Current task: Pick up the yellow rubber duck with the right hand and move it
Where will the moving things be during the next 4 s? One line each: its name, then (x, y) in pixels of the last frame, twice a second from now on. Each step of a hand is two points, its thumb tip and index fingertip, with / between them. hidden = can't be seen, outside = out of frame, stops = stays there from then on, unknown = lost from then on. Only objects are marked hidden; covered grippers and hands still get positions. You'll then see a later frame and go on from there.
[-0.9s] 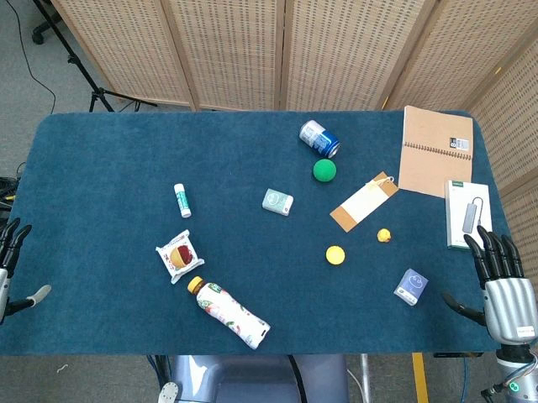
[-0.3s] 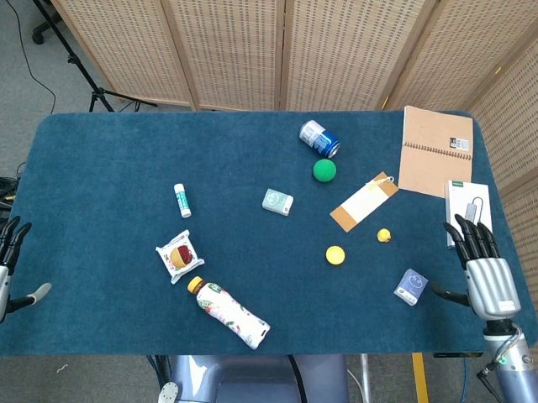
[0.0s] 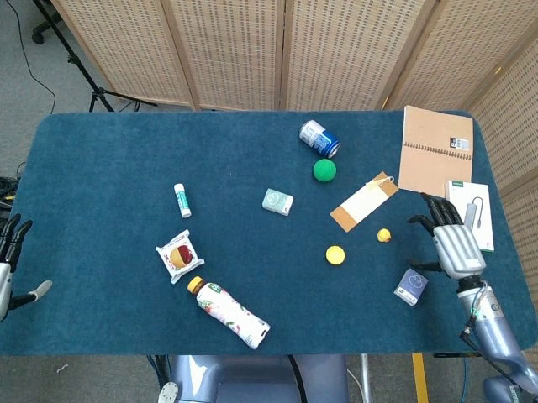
yellow rubber duck: (384, 236) (384, 236) (384, 236) (384, 236) (374, 235) (341, 238) (327, 252) (332, 254) (334, 253)
right robot hand: (409, 263)/(409, 221) (391, 243)/(395, 220) (383, 243)/(384, 223) (382, 244)/(383, 227) (372, 243)/(372, 227) (340, 246)/(339, 229) (326, 260)/(324, 243) (331, 263)/(328, 244) (334, 264)/(329, 242)

